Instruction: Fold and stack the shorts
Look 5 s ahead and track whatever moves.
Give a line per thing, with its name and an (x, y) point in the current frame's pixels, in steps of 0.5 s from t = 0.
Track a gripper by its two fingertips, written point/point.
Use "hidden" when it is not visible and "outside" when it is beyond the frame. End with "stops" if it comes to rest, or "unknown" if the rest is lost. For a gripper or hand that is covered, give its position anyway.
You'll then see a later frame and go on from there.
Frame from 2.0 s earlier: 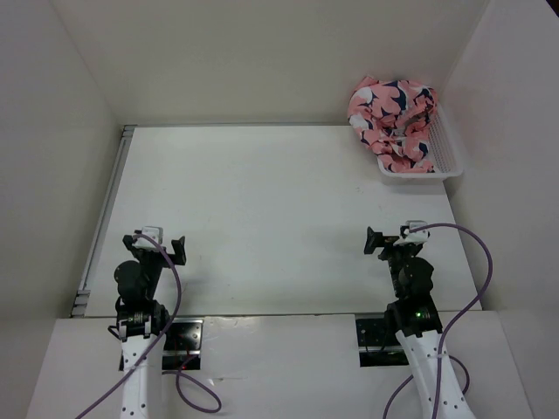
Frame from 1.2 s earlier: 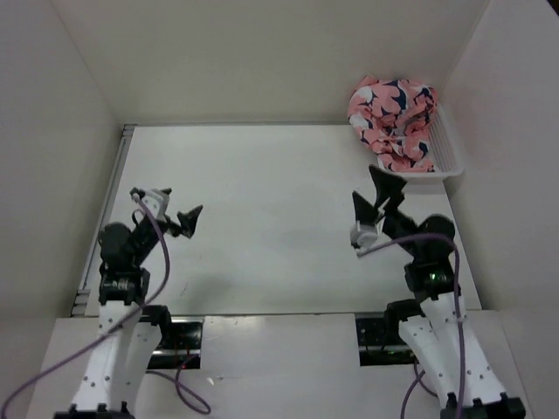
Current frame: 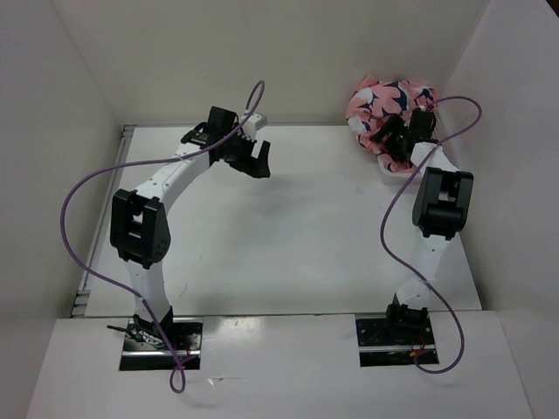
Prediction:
pink shark-print shorts: (392, 122) (396, 120) (384, 109) (279, 159) (237, 187) (232, 190) (239, 161) (240, 128) (225, 109) (231, 178) (232, 187)
robot's left gripper: (249, 165)/(269, 174) (248, 166)/(268, 176) (246, 162)/(266, 172) (191, 116)/(220, 125) (202, 196)/(227, 206) (226, 218)/(227, 219) (191, 149)/(191, 149) (154, 108)/(154, 108) (153, 100)/(153, 100) (196, 231)/(196, 231) (176, 251)/(176, 251)
robot's right gripper: (372, 139)/(388, 152) (387, 133)/(387, 133) (398, 96)/(398, 96) (264, 88)/(287, 79) (283, 171)/(303, 160) (277, 205)/(289, 198) (299, 146)/(299, 146) (317, 71)/(317, 71) (295, 93)/(295, 93) (294, 216)/(311, 195) (309, 191)/(318, 189)

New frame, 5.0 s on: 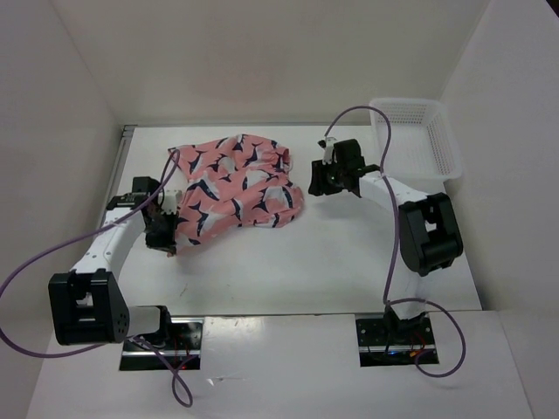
pink shark-print shorts: (232, 187) (229, 189) (228, 189) (233, 177) (257, 148) (267, 196) (273, 230) (273, 230) (274, 230) (264, 230) (259, 230)
robot's left gripper: (176, 251)/(176, 251) (171, 256)/(171, 256) (170, 257)/(170, 257) (163, 175)/(163, 175) (170, 185)/(170, 185) (182, 268)/(182, 268) (175, 224)/(189, 226) (218, 194)/(230, 195) (236, 198)/(241, 199) (203, 200)/(203, 200) (191, 193)/(204, 193)
robot's right gripper: (309, 191)/(318, 189) (294, 194)/(309, 196) (287, 203)/(292, 204) (299, 127)/(299, 127) (329, 158)/(329, 158) (343, 246)/(343, 246) (339, 223)/(354, 204) (332, 185)/(350, 182) (333, 190)/(345, 188) (343, 183)/(343, 183) (330, 181)/(330, 181)

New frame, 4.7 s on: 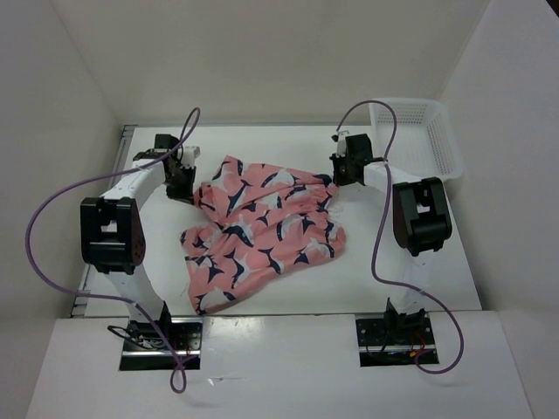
pink shark-print shorts: (259, 230) (259, 231) (259, 233) (259, 203) (266, 203) (267, 195) (266, 191) (266, 191) (269, 195) (273, 200) (273, 201)
robot's left gripper: (193, 203)/(193, 203) (197, 158)/(211, 159) (229, 173)/(235, 174) (202, 125)/(202, 125) (228, 160)/(228, 160) (212, 84)/(227, 87) (194, 116)/(219, 119) (204, 158)/(222, 159) (211, 175)/(211, 175) (179, 192)/(182, 192) (204, 218)/(216, 216)
robot's right gripper: (336, 181)/(336, 181) (328, 182)/(328, 182) (327, 179)/(327, 179) (335, 154)/(335, 154) (337, 155)/(337, 155) (338, 150)/(345, 147) (333, 157)/(354, 148) (333, 211)/(349, 198) (343, 223)/(346, 220) (349, 232)/(349, 232) (351, 235)/(351, 235)

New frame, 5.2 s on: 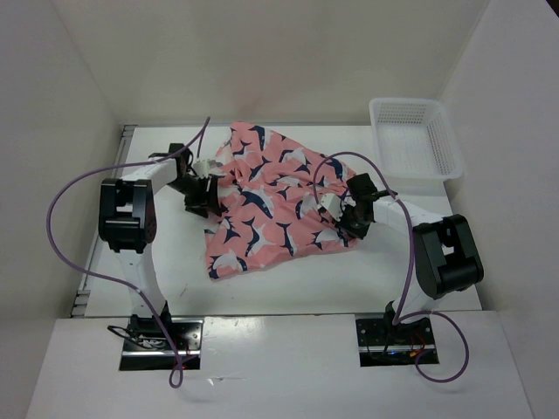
pink shark-print shorts: (273, 201) (273, 201) (271, 196) (272, 197) (272, 197) (266, 210) (260, 226) (258, 231) stops
robot's left gripper: (209, 216)/(221, 215) (220, 208)/(220, 208) (193, 175)/(203, 175) (211, 228)/(226, 236) (207, 249)/(221, 257) (202, 272)/(202, 272) (190, 233)/(211, 241) (207, 175)/(222, 177) (211, 177)/(223, 179) (216, 178)/(216, 178) (200, 183)/(200, 183)
robot's right gripper: (351, 236)/(351, 236) (352, 236)/(352, 236) (352, 239)/(353, 238) (346, 227)/(354, 210) (333, 258)/(333, 240) (327, 264)/(327, 264) (306, 250)/(309, 229) (321, 190)/(335, 184) (327, 192)/(341, 188) (336, 204)/(342, 202) (341, 199)/(341, 199)

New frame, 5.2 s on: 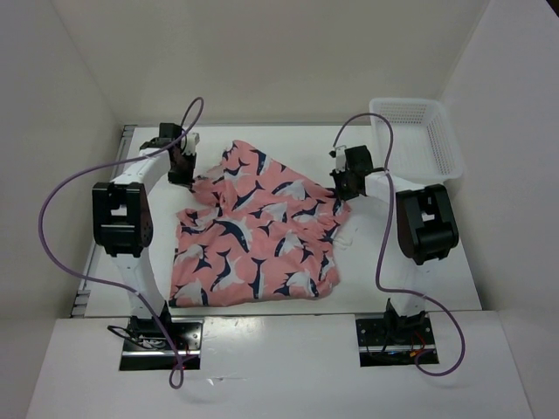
pink shark-print shorts: (255, 232) (254, 231) (254, 231) (253, 232) (251, 232) (251, 233) (251, 233) (261, 196) (266, 178) (271, 192) (273, 205)
robot's left gripper: (192, 187)/(192, 187) (198, 169)/(214, 171) (213, 190)/(215, 190) (187, 188)/(187, 188) (173, 188)/(197, 189) (215, 149)/(235, 153) (229, 156)/(231, 157) (219, 116)/(219, 116) (210, 98)/(210, 98) (217, 133)/(217, 133) (220, 168)/(220, 168)
robot's right gripper: (340, 197)/(340, 197) (333, 194)/(333, 194) (332, 194)/(332, 194) (334, 192)/(334, 192) (328, 192)/(328, 192) (325, 192)/(325, 192) (326, 192)/(326, 192) (332, 152)/(332, 152) (338, 144)/(338, 144) (343, 176)/(343, 176) (344, 190)/(344, 190)

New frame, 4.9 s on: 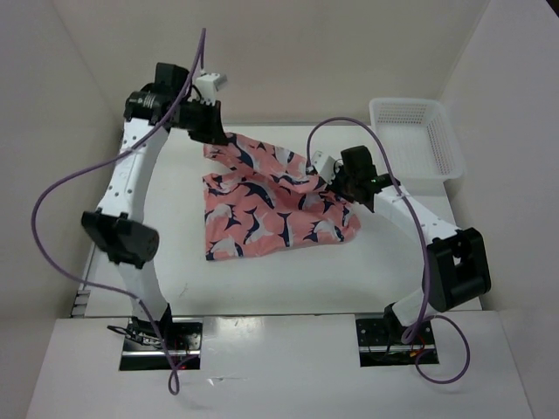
pink shark-print shorts: (271, 202) (276, 214) (277, 220) (278, 225) (279, 229) (279, 229) (278, 226) (277, 221) (276, 216) (268, 200) (268, 201)
robot's left gripper: (228, 141)/(228, 141) (211, 210)/(211, 210) (207, 239)/(207, 239) (206, 244)/(206, 244) (193, 233)/(212, 239) (223, 244)/(233, 249) (217, 238)/(227, 242) (212, 228)/(224, 232) (211, 231)/(223, 235) (204, 227)/(219, 232) (204, 220)/(220, 225)
robot's right gripper: (344, 188)/(344, 188) (344, 211)/(344, 211) (346, 239)/(346, 239) (352, 256)/(350, 252) (328, 225)/(328, 210) (325, 215)/(325, 215) (321, 183)/(321, 183) (310, 172)/(310, 172) (319, 219)/(319, 219) (306, 179)/(310, 177) (337, 168)/(354, 169)

